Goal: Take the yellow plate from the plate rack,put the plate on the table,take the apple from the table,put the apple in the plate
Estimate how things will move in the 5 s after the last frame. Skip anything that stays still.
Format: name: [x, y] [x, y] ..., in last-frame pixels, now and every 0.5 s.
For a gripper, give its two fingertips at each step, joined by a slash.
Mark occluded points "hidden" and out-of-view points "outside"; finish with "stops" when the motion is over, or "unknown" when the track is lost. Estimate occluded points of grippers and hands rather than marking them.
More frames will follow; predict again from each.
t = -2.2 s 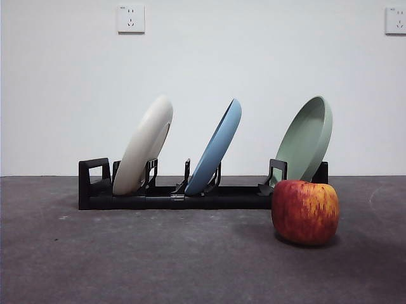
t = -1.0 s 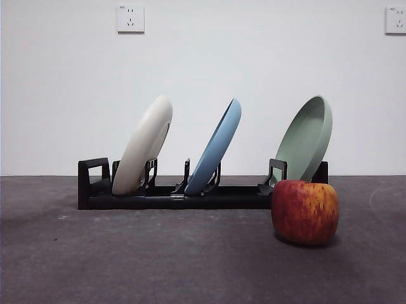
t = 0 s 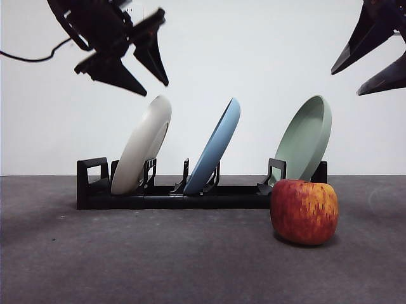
cream plate: [143, 145] [143, 144] [136, 99] [111, 15] [128, 71] [154, 224] [155, 232] stops
red and yellow apple: [305, 212] [305, 212] [305, 212] [305, 212] [305, 212] [305, 212] [305, 212] [305, 212] [311, 211] [313, 195] [266, 133]
left gripper: [146, 95]/[167, 85] [148, 112]/[166, 111] [157, 78]/[170, 83] outside outside [196, 242]/[204, 232] [200, 150]/[244, 171] outside outside outside outside
right gripper: [332, 73]/[357, 94] [332, 73]/[357, 94] [332, 73]/[357, 94] [332, 74]/[357, 94] [333, 74]/[358, 94] [333, 73]/[359, 93] [322, 46]/[365, 79] [282, 72]/[342, 87] [277, 177]/[334, 172] [278, 224]/[332, 207] [225, 156]/[282, 149]

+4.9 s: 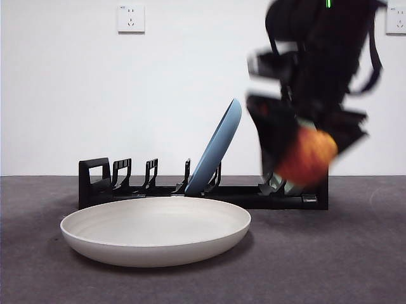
red and yellow apple: [304, 155] [171, 83] [160, 191] [161, 209] [158, 209] [152, 210] stops
right gripper: [266, 180]/[322, 166] [124, 103]/[185, 109] [121, 222]/[182, 203] [124, 243]/[185, 222] [120, 212]/[184, 199] [117, 133]/[181, 136] [203, 42]/[237, 51] [289, 4]/[310, 18] [340, 0]/[351, 18] [387, 57]/[391, 65] [395, 69]/[396, 75]

